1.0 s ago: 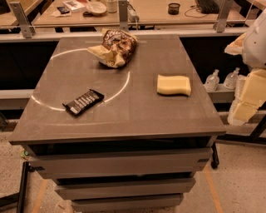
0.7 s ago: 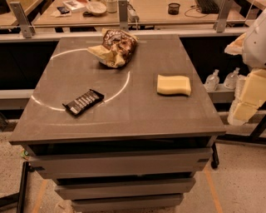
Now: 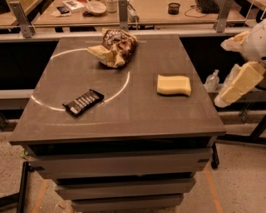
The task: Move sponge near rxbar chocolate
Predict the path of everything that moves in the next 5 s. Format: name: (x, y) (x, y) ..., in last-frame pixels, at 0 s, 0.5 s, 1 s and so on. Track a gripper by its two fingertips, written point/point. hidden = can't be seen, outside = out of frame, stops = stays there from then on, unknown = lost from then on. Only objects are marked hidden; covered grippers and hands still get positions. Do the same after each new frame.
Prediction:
yellow sponge: (174, 85) (174, 85) (174, 85) (174, 85) (174, 85) (174, 85) (174, 85) (173, 85) (172, 86) (157, 82) (136, 81)
robot gripper: (217, 104)/(222, 45) (202, 86)/(210, 39) (195, 80)/(205, 37) (192, 86)/(198, 43) (188, 91)/(190, 50) (182, 99)/(181, 61) (177, 102)/(176, 64) (173, 98)/(172, 71) (170, 94)/(170, 76) (155, 90)/(154, 72) (136, 89)/(132, 71)

